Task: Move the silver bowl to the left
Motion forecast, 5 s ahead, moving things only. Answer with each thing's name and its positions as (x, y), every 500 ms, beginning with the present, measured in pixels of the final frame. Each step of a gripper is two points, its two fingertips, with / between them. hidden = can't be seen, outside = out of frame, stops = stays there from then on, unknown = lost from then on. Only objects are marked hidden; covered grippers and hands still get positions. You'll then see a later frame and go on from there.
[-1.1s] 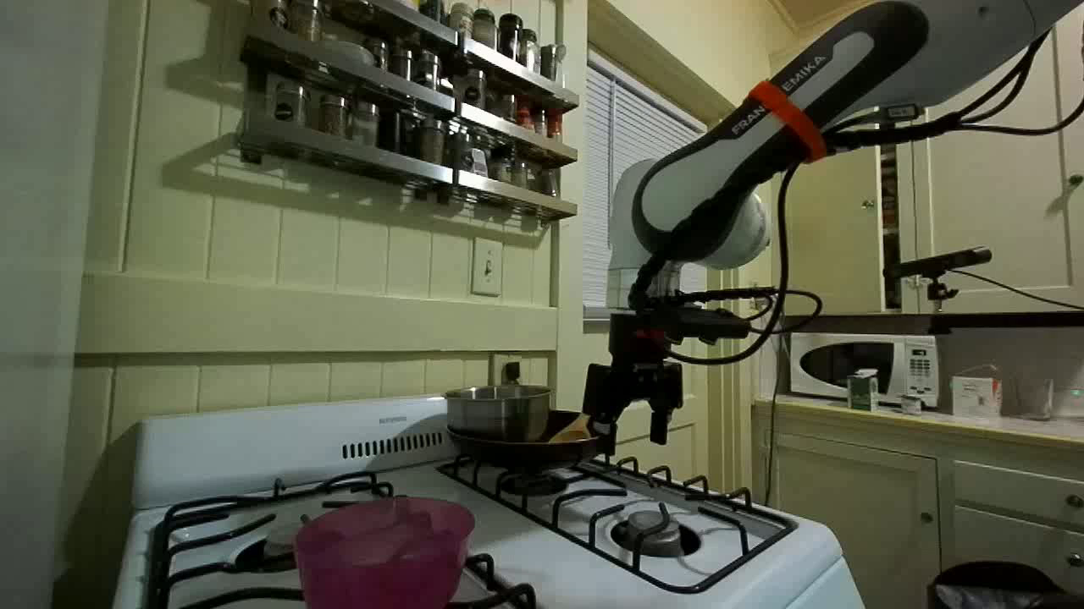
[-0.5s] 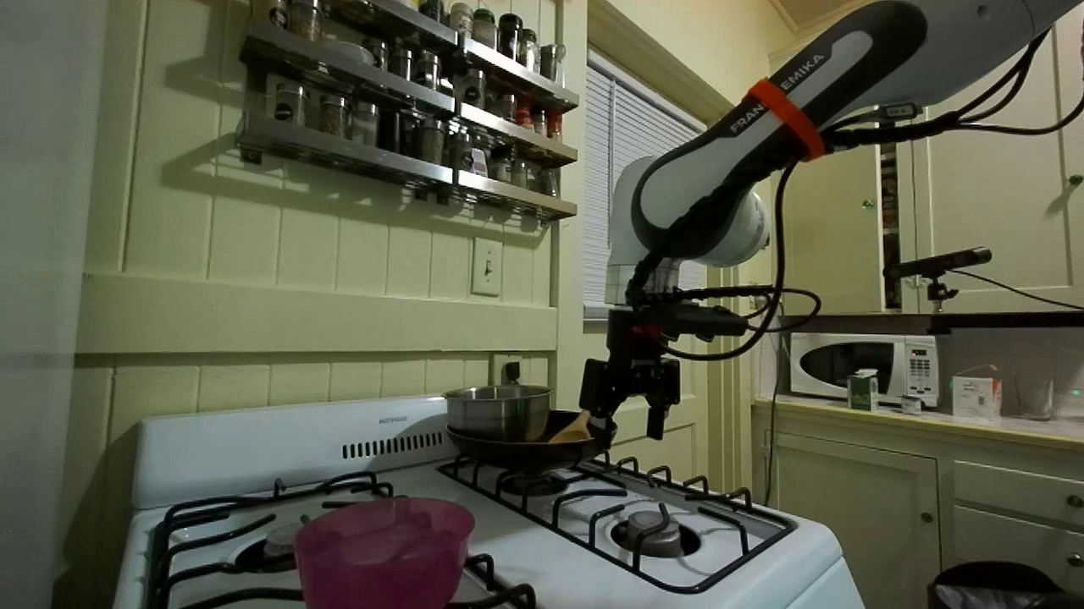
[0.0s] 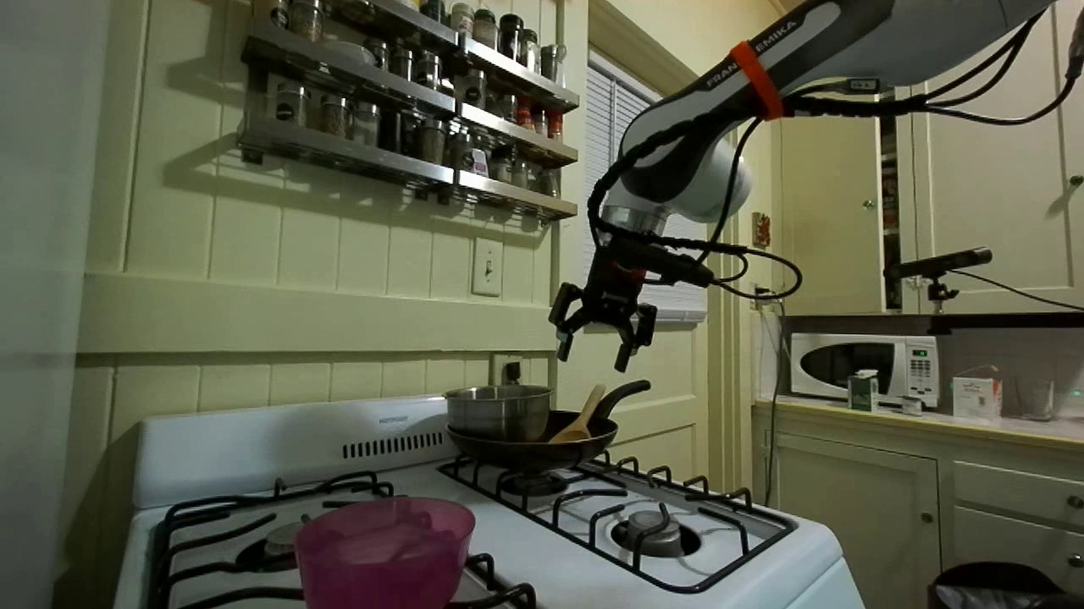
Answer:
silver bowl: (498, 420) (498, 420) (497, 420) (491, 411) (469, 380) (414, 341) (374, 376) (336, 417) (301, 453) (290, 457) (290, 457)
gripper: (617, 371)/(564, 362) (588, 376)/(539, 361) (559, 412)/(521, 399) (542, 419)/(531, 416) (525, 381)/(522, 381) (472, 350)/(469, 349) (434, 395)/(430, 395) (403, 439)/(400, 439) (373, 450)/(369, 449) (395, 446)/(364, 444) (423, 351)/(364, 345)

